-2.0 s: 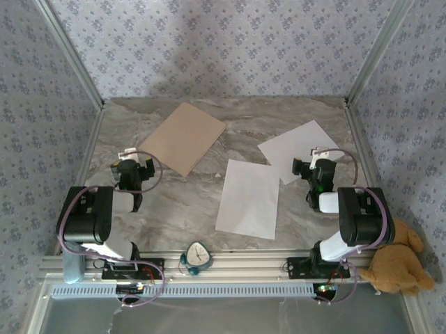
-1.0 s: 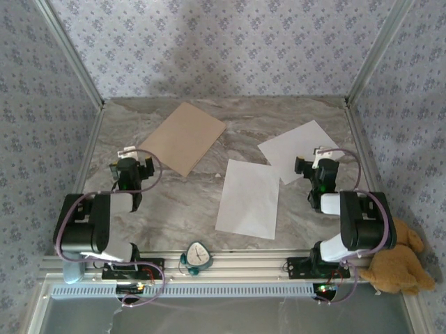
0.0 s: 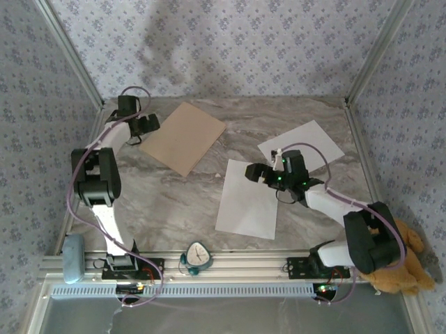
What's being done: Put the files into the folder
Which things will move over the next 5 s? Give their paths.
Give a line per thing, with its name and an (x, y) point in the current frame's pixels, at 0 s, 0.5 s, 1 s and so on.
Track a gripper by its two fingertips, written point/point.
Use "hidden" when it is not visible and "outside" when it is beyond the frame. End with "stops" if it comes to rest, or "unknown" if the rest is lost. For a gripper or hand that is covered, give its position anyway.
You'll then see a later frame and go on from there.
brown folder: (183, 138) (183, 138) (187, 139) (198, 140) (201, 141) stops
robot's left gripper: (133, 132)/(154, 124) (150, 130)/(168, 123) (162, 131)/(179, 126) (173, 137)/(190, 134) (174, 142)/(191, 137) (174, 142)/(191, 138) (174, 142)/(191, 138) (176, 145)/(191, 140) stops
robot's right gripper: (246, 171)/(263, 177) (236, 177)/(253, 182) (229, 169)/(243, 175) (217, 143)/(228, 151) (215, 141)/(226, 150) (217, 143)/(229, 152) (216, 142)/(228, 152) (214, 145)/(228, 153) stops

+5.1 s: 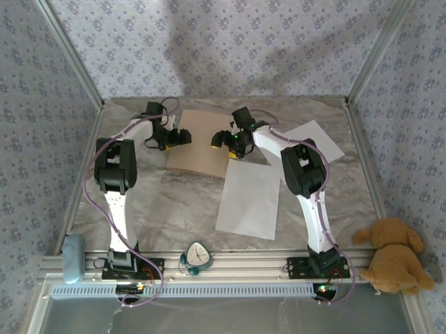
brown folder: (202, 142) (197, 143) (198, 145) (201, 148) (203, 149) (203, 148) (202, 148) (201, 148) (199, 149) (197, 151) (193, 153)
robot's left gripper: (176, 147)/(190, 143) (171, 153)/(185, 147) (172, 158)/(185, 152) (174, 159)/(190, 153) (178, 155)/(198, 157) (192, 164)/(212, 176) (185, 154)/(202, 163) (185, 154)/(190, 156) (181, 152)/(182, 153) (176, 152)/(176, 152) (167, 152)/(168, 152)
robot's right gripper: (213, 146)/(228, 154) (208, 141)/(220, 149) (202, 138)/(214, 146) (204, 142)/(216, 150) (202, 137)/(215, 147) (195, 133)/(206, 145) (185, 128)/(196, 141) (187, 128)/(198, 141) (207, 121)/(218, 133) (233, 136)/(245, 148) (241, 161)/(254, 172)

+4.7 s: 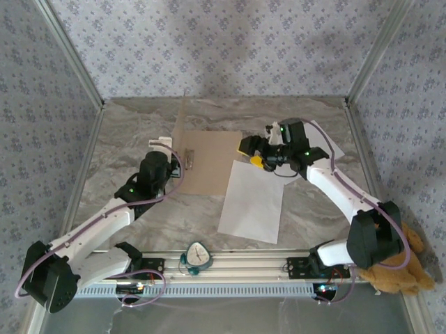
brown folder: (197, 152) (191, 155) (193, 156) (196, 157) (200, 157) (196, 160) (194, 162) stops
white paper sheet: (253, 202) (254, 203) (258, 204) (263, 205) (270, 206) stops
robot's left gripper: (172, 152)/(173, 152) (161, 153)/(162, 153) (158, 163)/(158, 162) (162, 162)/(163, 162) (163, 165)/(166, 163) (138, 174)/(158, 163) (132, 180)/(153, 169) (136, 182)/(157, 173) (133, 183)/(154, 173) (139, 175)/(159, 166) (144, 170)/(163, 162)
robot's right gripper: (238, 149)/(250, 160) (242, 165)/(255, 176) (244, 169)/(257, 180) (245, 170)/(258, 180) (245, 170)/(258, 181) (245, 172)/(258, 182) stops

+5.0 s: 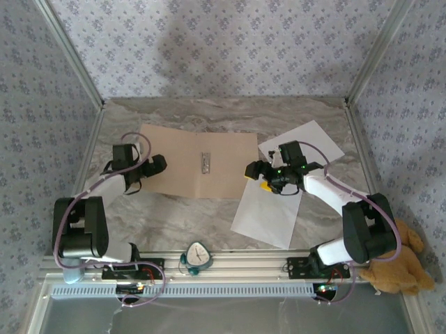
brown folder: (195, 164) (198, 164) (202, 164) stops
robot's left gripper: (143, 170)/(163, 162) (150, 167)/(168, 159) (139, 169)/(161, 160) (145, 161)/(166, 156) (203, 170)/(223, 172) (231, 179)/(250, 183) (241, 184)/(259, 188) (241, 188)/(259, 191) stops
robot's right gripper: (245, 175)/(260, 185) (246, 176)/(261, 186) (248, 176)/(263, 186) (254, 175)/(269, 186) (268, 182)/(283, 195) (276, 196)/(293, 208) (276, 199)/(293, 211) (271, 198)/(288, 209) (269, 196)/(286, 207) stops

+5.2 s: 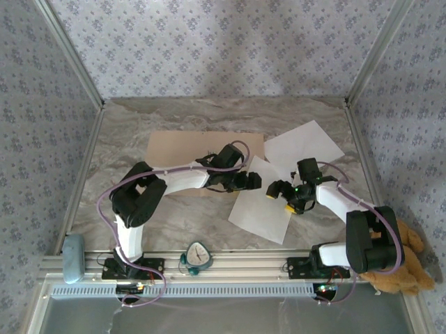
white paper sheet: (267, 200) (268, 200) (267, 199) (267, 197) (253, 188) (229, 173) (212, 164) (209, 166) (216, 170) (216, 161) (220, 161)
robot's left gripper: (244, 189)/(259, 186) (245, 191)/(257, 190) (249, 193)/(257, 193) (250, 195)/(251, 195) (245, 179)/(246, 179) (219, 164)/(220, 164) (210, 164)/(210, 164) (196, 168)/(197, 168) (205, 171)/(205, 171) (195, 165)/(195, 165) (197, 160)/(197, 160)
robot's right gripper: (268, 196)/(285, 207) (268, 195)/(285, 206) (268, 196)/(285, 207) (267, 195)/(284, 206) (262, 179)/(277, 189) (261, 163)/(270, 172) (257, 157)/(259, 163) (252, 162)/(251, 163) (244, 173)/(240, 172) stops

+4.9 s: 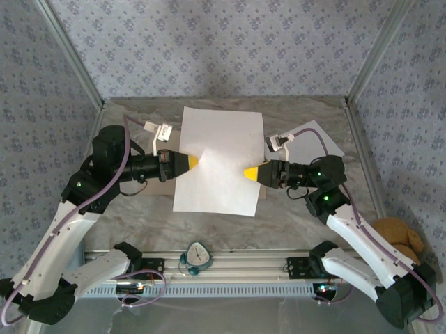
brown folder: (205, 164) (205, 164) (205, 164) (205, 164) (205, 164) (205, 164) (205, 164) (205, 164) (215, 170) (225, 177) (229, 180)
white paper sheet: (220, 161) (219, 161) (228, 162) (242, 164) (257, 165) (275, 163) (294, 148) (318, 132) (316, 136) (314, 139) (299, 140)
robot's left gripper: (197, 160)/(197, 160) (198, 160)/(198, 160) (200, 163)/(200, 163) (197, 162)/(202, 163) (190, 162)/(202, 157) (195, 170)/(209, 164) (226, 172)/(238, 171) (242, 184)/(252, 184) (257, 195)/(265, 195) (270, 200)/(279, 202) (251, 179)/(263, 181)
robot's right gripper: (244, 172)/(241, 171) (246, 170)/(244, 169) (247, 169)/(245, 168) (247, 170)/(247, 170) (261, 169)/(261, 169) (276, 165)/(276, 166) (297, 156)/(297, 156) (319, 142)/(319, 142) (312, 148)/(312, 148) (308, 148)/(308, 148) (300, 143)/(300, 143)

